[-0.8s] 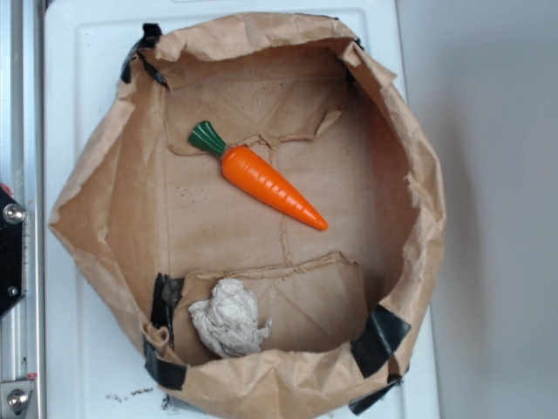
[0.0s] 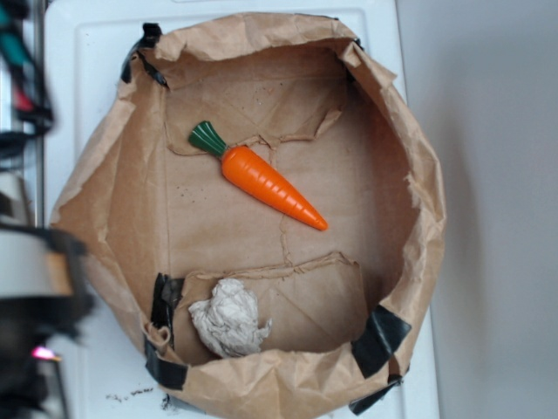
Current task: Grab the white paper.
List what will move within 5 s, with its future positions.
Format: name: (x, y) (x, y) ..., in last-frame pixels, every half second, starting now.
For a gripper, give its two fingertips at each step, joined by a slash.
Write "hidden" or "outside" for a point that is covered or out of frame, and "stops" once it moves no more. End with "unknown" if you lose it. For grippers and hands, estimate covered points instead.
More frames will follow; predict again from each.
crumpled white paper: (228, 319) (228, 319) (228, 319) (228, 319) (228, 319) hidden (228, 319) hidden hidden hidden (261, 244)
black robot gripper: outside outside (242, 279)/(211, 184) (246, 281)/(213, 188) (253, 284)/(216, 194) (244, 334)/(213, 247) (242, 364)/(221, 277) (245, 357)/(230, 287) (247, 338)/(236, 297) (261, 300)/(249, 266) (275, 270)/(260, 232)

